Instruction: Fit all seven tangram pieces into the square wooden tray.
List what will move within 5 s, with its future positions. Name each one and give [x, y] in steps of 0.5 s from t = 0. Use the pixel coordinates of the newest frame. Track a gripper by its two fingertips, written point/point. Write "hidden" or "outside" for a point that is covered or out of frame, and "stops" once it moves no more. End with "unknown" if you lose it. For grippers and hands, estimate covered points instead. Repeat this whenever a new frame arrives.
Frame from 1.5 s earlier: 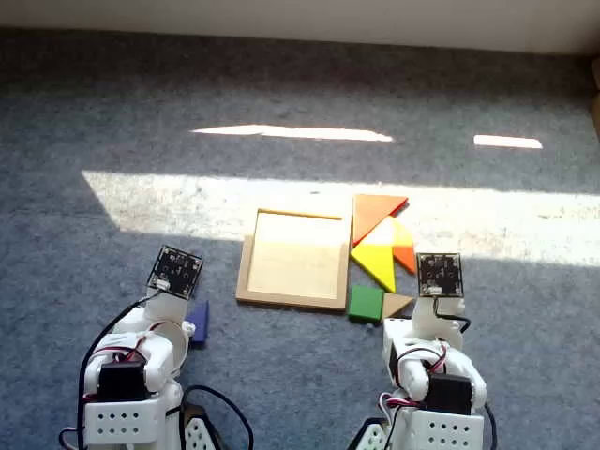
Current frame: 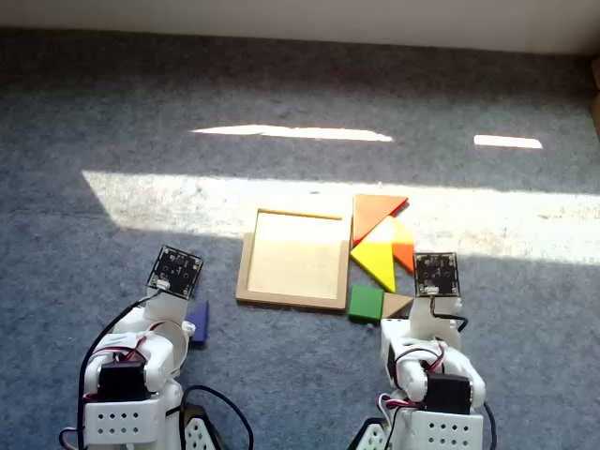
yellow triangle: [378, 253] [378, 253] [378, 253] [378, 253] [378, 253] [378, 253] [378, 252] [379, 249] [383, 246] [390, 245] [390, 241]
orange parallelogram: [403, 245] [403, 245] [403, 245] [403, 245] [403, 245] hidden [403, 245] [404, 245] [409, 244] [419, 244] [421, 243]
right gripper: [415, 329]/[427, 330] [424, 299]/[436, 300] [433, 268]/[445, 270] [442, 238]/[455, 240] [400, 234]/[415, 232] [380, 229]/[405, 226] [367, 247]/[400, 241] [365, 248]/[400, 243] [370, 245]/[405, 240] [378, 241]/[414, 238] [376, 237]/[415, 238]

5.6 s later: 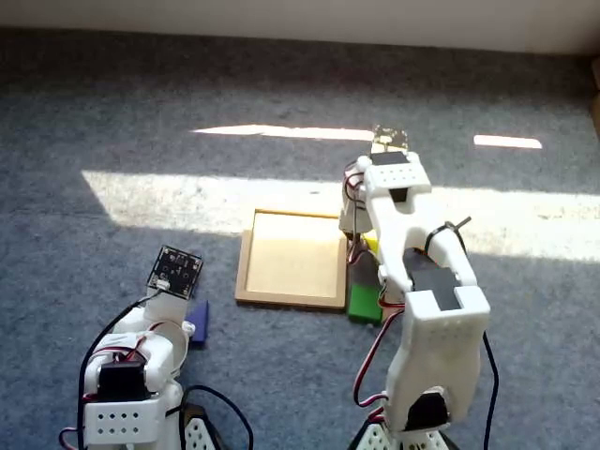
yellow triangle: [387, 236] [399, 241] [401, 241] [403, 238] [401, 234] [399, 232] [398, 229] [387, 226] [355, 209] [316, 202] [299, 215]
red triangle: hidden [371, 208] [371, 208] [371, 208] [371, 208] [368, 200] [364, 188] [363, 186] hidden [363, 186] [363, 186]
orange parallelogram: [422, 243] [436, 244] [442, 241] [442, 241] [442, 241] [442, 241] [442, 241] [442, 241] hidden [442, 241] [442, 241]
right gripper: [369, 232]/[412, 237] [389, 237]/[426, 235] [405, 240]/[435, 226] [393, 226]/[425, 229] [384, 227]/[418, 239] [388, 224]/[416, 234] [394, 220]/[410, 226] [386, 220]/[398, 221] [356, 213]/[365, 206] [320, 210]/[324, 198] [304, 223]/[306, 210]

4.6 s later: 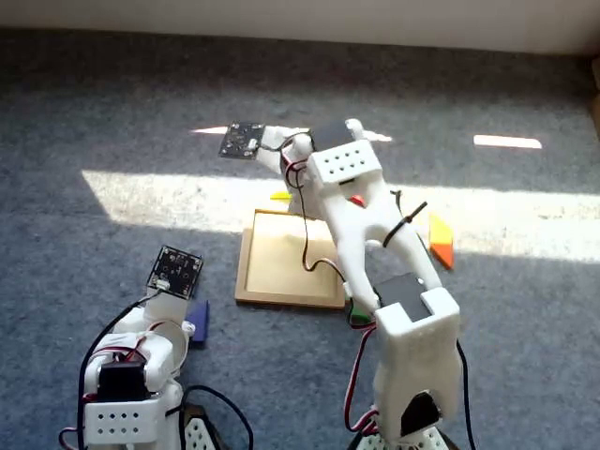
yellow triangle: [307, 202] [297, 218] [292, 229] [294, 232] [296, 226] [301, 220] stops
right gripper: [313, 209]/[315, 197] [302, 227]/[304, 214] [295, 238]/[299, 226] [295, 240]/[303, 230] [297, 236]/[311, 225] [301, 211]/[319, 198] [321, 194]/[341, 184] [344, 182]/[367, 175] [346, 192]/[370, 185] [347, 202]/[373, 195] [349, 212]/[377, 204]

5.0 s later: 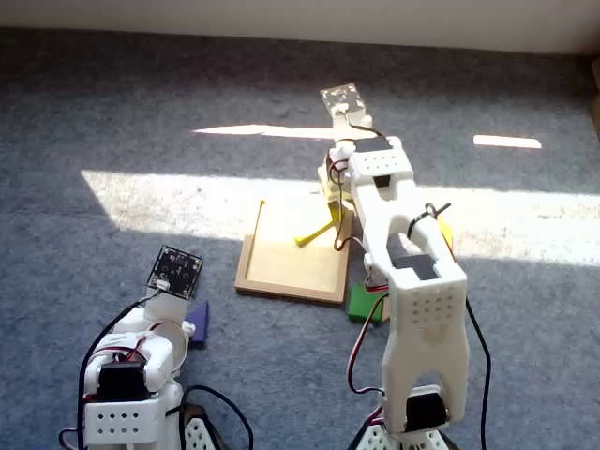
right gripper: [349, 212]/[377, 204] [347, 208]/[377, 202] [345, 204]/[377, 200] [344, 200]/[378, 198] [344, 195]/[380, 197] [344, 191]/[382, 196] [344, 189]/[382, 197] [345, 188]/[382, 198] [352, 188]/[387, 192] [364, 175]/[397, 175] [353, 190]/[390, 190]

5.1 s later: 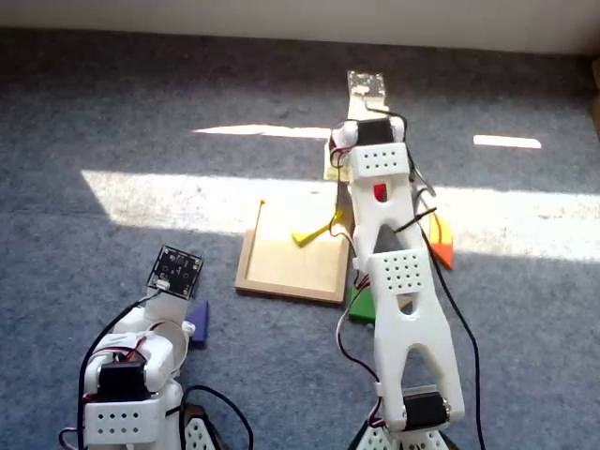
right gripper: [350, 194]/[387, 194] [353, 195]/[390, 194] [356, 194]/[392, 193] [360, 188]/[393, 185] [360, 180]/[394, 179] [361, 190]/[397, 190] [358, 195]/[393, 195] stops

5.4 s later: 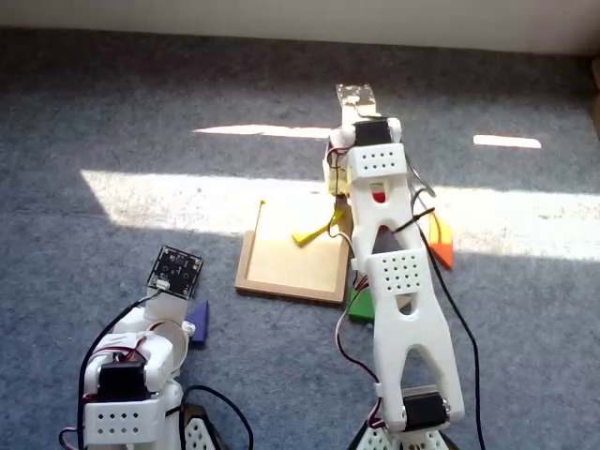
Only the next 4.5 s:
red triangle: [374, 199] [374, 198] [381, 194] [388, 193] [392, 194] [395, 195] [394, 211] [392, 231] [393, 246] [396, 250]
right gripper: [352, 207]/[384, 202] [358, 204]/[388, 199] [365, 192]/[394, 186] [370, 189]/[401, 182] [373, 196]/[407, 187] [377, 203]/[413, 191] [384, 215]/[417, 203] [391, 229]/[421, 216] [396, 241]/[424, 228] [391, 257]/[421, 243]

